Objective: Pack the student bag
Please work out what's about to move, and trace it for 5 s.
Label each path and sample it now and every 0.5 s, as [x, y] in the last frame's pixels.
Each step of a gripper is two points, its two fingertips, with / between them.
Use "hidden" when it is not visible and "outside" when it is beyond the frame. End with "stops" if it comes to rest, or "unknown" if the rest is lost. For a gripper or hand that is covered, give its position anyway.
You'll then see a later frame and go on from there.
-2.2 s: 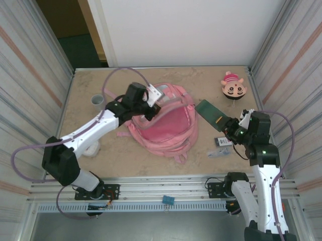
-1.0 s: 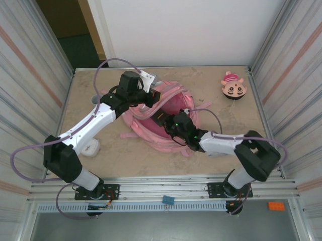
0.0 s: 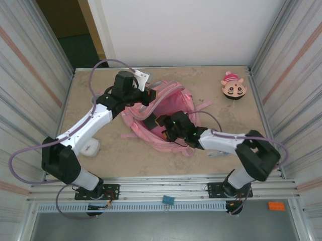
clear plastic stationery case: [218, 153] [218, 153] [218, 153] [218, 153] [218, 153] [218, 153] [218, 153] [219, 151] [209, 125] [171, 119] [158, 122]
robot's left gripper: [157, 92]/[157, 92] [165, 114]/[165, 115] [164, 127]/[172, 134] [123, 119]/[137, 117] [121, 135]/[135, 129] [124, 134]/[137, 128] [124, 133]/[137, 127] [125, 133]/[137, 127] [128, 120]/[140, 117] [153, 120]/[162, 125] [153, 117]/[160, 119]
robot's right gripper: [157, 122]/[162, 132] [190, 107]/[197, 115] [191, 114]/[199, 120] [183, 114]/[192, 120] [213, 128]/[222, 139] [210, 145]/[220, 157] [209, 147]/[217, 158] [213, 151]/[218, 159] [203, 130]/[209, 133] [167, 130]/[173, 125] [159, 131]/[165, 125]

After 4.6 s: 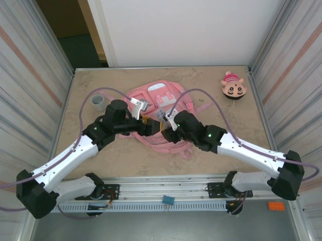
clear plastic stationery case: [163, 118] [157, 123] [155, 123] [154, 120] [152, 120] [149, 118] [147, 115] [147, 113] [149, 113] [153, 111] [173, 107]
robot's left gripper: [154, 121]/[163, 125] [154, 116]/[160, 117] [155, 115]/[157, 115] [150, 111]/[152, 111] [147, 113]/[149, 112] [142, 112]/[143, 110] [142, 112]/[142, 109] [140, 109]/[140, 107] [144, 109]/[144, 107] [145, 108]/[145, 105] [138, 116]/[141, 109]
robot's right gripper: [164, 130]/[170, 125] [158, 132]/[164, 125] [156, 131]/[162, 123] [161, 119]/[173, 109] [173, 109]/[186, 106] [181, 103]/[189, 108] [181, 101]/[184, 109] [163, 108]/[166, 116] [154, 109]/[156, 114] [152, 111]/[152, 113] [171, 102]/[171, 104]

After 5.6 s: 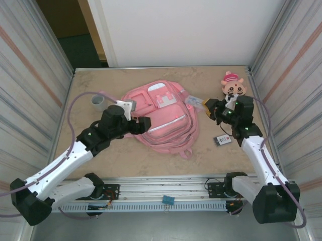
clear plastic stationery case: [196, 103] [202, 109] [204, 113] [205, 115] [197, 121] [175, 123] [163, 110] hidden hidden hidden hidden
robot's left gripper: [138, 119]/[151, 120] [155, 122]/[163, 135] [162, 122]/[169, 137] [165, 127]/[168, 133] [157, 105]/[158, 105] [155, 102]/[156, 102] [155, 101]/[156, 101] [155, 101]/[156, 101] [155, 100]/[156, 101] [159, 111]/[160, 111] [162, 123]/[170, 130]
robot's right gripper: [203, 103]/[203, 106] [211, 110]/[211, 113] [211, 115]/[212, 118] [211, 115]/[212, 118] [206, 122]/[207, 125] [178, 123]/[179, 125] [163, 110]/[164, 112] [155, 107]/[156, 111] [159, 115]/[163, 124] [179, 113]/[185, 121] [177, 115]/[188, 113]

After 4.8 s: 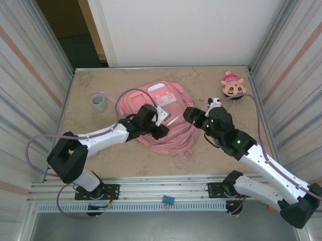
robot's left gripper: [166, 127]/[169, 130] [140, 114]/[152, 120] [125, 124]/[135, 124] [122, 122]/[129, 127] [124, 122]/[131, 129] [125, 117]/[132, 125] [126, 120]/[134, 128] [126, 121]/[133, 128] [128, 123]/[134, 132] [133, 116]/[139, 124] [134, 114]/[139, 122]
robot's right gripper: [185, 110]/[195, 113] [165, 130]/[172, 120] [160, 138]/[163, 125] [157, 135]/[157, 129] [152, 116]/[152, 116] [163, 132]/[162, 121] [165, 133]/[163, 122] [163, 125]/[163, 125] [168, 119]/[168, 119] stops

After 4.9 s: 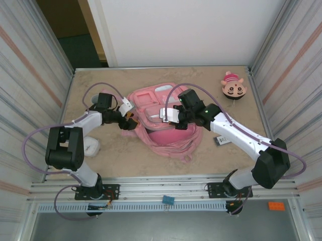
pink backpack: [165, 120] [166, 121] [167, 122] [168, 122] [168, 122] stops
dark green notebook: [147, 125] [150, 125] [151, 124] [152, 124] [152, 124] [153, 125] [155, 127] [156, 128] [156, 128] [156, 128] hidden
robot's left gripper: [135, 115]/[140, 123] [134, 110]/[139, 119] [141, 115]/[142, 119] [143, 125]/[143, 125] [131, 114]/[135, 121] [138, 110]/[142, 120] [144, 117]/[146, 125] [146, 122]/[146, 122] [145, 120]/[145, 120] [143, 122]/[143, 122] [144, 126]/[144, 126]
robot's right gripper: [168, 120]/[168, 120] [170, 117]/[170, 116] [171, 117]/[171, 117] [171, 119]/[171, 118] [172, 118]/[172, 118] [175, 119]/[175, 119] [175, 120]/[175, 120] [175, 120]/[175, 120] [175, 123]/[175, 122] [174, 123]/[174, 123] [173, 128]/[173, 127]

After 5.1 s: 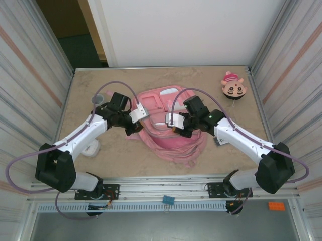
robot's left gripper: [145, 127]/[145, 127] [132, 118]/[137, 128] [138, 114]/[143, 124] [142, 121]/[143, 124] [142, 124]/[142, 124] [142, 126]/[142, 126] [145, 131]/[145, 131] [150, 137]/[150, 137] [161, 147]/[161, 147] [160, 147]/[160, 147] [165, 151]/[165, 151]
robot's right gripper: [173, 128]/[173, 128] [175, 125]/[175, 125] [173, 128]/[173, 128] [172, 132]/[172, 132] [172, 137]/[173, 131] [160, 138]/[167, 134] [166, 134]/[170, 135] [165, 132]/[170, 133] [163, 130]/[170, 131] [192, 142]/[201, 148] [188, 144]/[192, 148]

